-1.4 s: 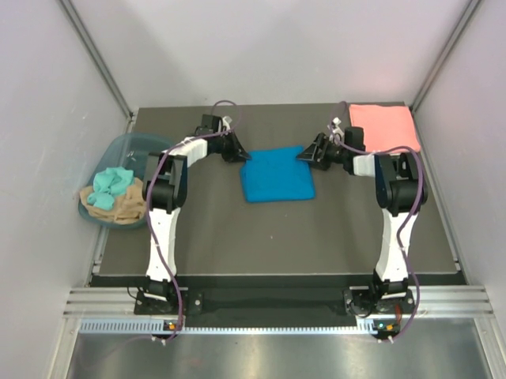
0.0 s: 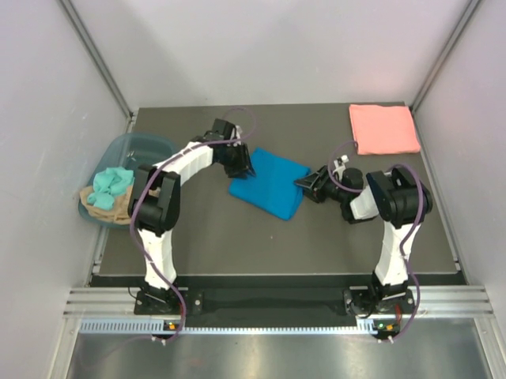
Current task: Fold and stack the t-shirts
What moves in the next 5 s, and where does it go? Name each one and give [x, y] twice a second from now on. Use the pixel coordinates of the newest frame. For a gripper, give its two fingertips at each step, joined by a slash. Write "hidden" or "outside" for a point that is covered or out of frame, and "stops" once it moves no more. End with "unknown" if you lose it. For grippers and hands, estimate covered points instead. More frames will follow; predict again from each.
robot's left gripper: [247, 177]/[255, 174] [272, 193]/[279, 192] [288, 207]/[295, 207] [285, 211]/[292, 212] [283, 214]/[290, 214] [284, 214]/[290, 215] [284, 214]/[290, 215] [284, 214]/[290, 215] [284, 215]/[290, 215] [284, 215]/[290, 216] [284, 224]/[292, 224]
robot's right gripper: [294, 181]/[297, 188] [299, 175]/[306, 186] [301, 171]/[309, 184] [299, 175]/[305, 190] [293, 167]/[300, 178] [297, 162]/[305, 172] [300, 163]/[309, 174] [299, 168]/[311, 179] [293, 168]/[305, 177] [299, 174]/[301, 175] [300, 167]/[300, 167]

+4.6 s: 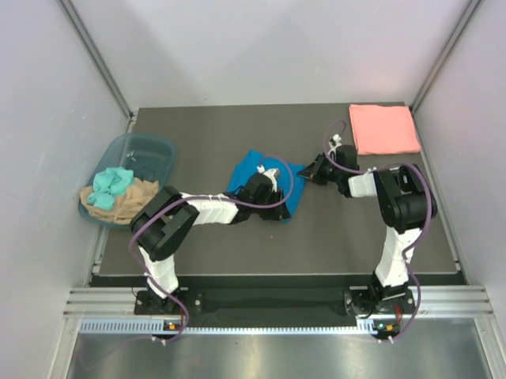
folded blue t-shirt: [266, 183] [280, 177] [310, 165] [335, 153] [356, 139] [374, 125] [382, 118] [381, 123] stops
robot's left gripper: [285, 218]/[291, 218] [276, 216]/[285, 215] [256, 204]/[265, 203] [262, 206]/[270, 204] [264, 208]/[272, 206] [266, 208]/[273, 206] [265, 211]/[273, 209] [265, 213]/[273, 211] [267, 205]/[274, 203] [250, 159]/[267, 163] [225, 170]/[246, 176]
robot's right gripper: [299, 174]/[299, 174] [302, 160]/[302, 160] [335, 141]/[335, 141] [357, 131]/[357, 131] [373, 119]/[373, 119] [392, 95]/[392, 95] [400, 89]/[400, 89] [398, 95]/[409, 93] [394, 97]/[420, 102] [358, 129]/[385, 133] [351, 181]/[374, 185]

